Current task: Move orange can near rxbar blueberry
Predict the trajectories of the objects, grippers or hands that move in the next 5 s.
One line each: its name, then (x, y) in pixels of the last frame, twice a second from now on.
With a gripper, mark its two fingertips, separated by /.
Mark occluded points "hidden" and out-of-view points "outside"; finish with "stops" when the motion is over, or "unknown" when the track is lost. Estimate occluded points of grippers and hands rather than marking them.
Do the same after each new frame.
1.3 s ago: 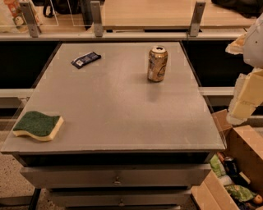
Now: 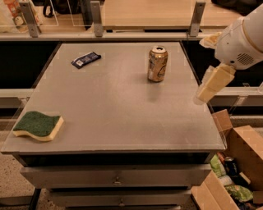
orange can: (157, 64) (157, 64) (157, 64) (157, 64) (157, 63) (145, 56) (127, 49) (107, 46) (101, 45) stops
robot gripper: (198, 101)/(201, 43) (183, 95)/(187, 44) (167, 89)/(173, 46) (158, 82)/(165, 49) (149, 71)/(156, 52) (138, 64)/(145, 45) (119, 57)/(126, 37) (97, 52)/(105, 35) (90, 50)/(99, 34) (91, 50)/(100, 34) (92, 50)/(100, 35)

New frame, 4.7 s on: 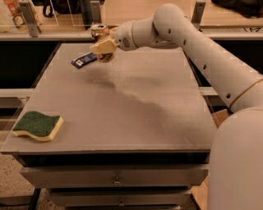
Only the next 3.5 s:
orange can: (103, 43) (103, 45) (103, 46) (103, 47) (102, 48) stops
robot gripper: (92, 49)/(100, 34) (92, 50)/(100, 35) (93, 51)/(101, 37) (94, 53)/(104, 37) (96, 57)/(110, 35) (97, 62)/(116, 33) (102, 62)/(123, 30) (106, 60)/(128, 27)

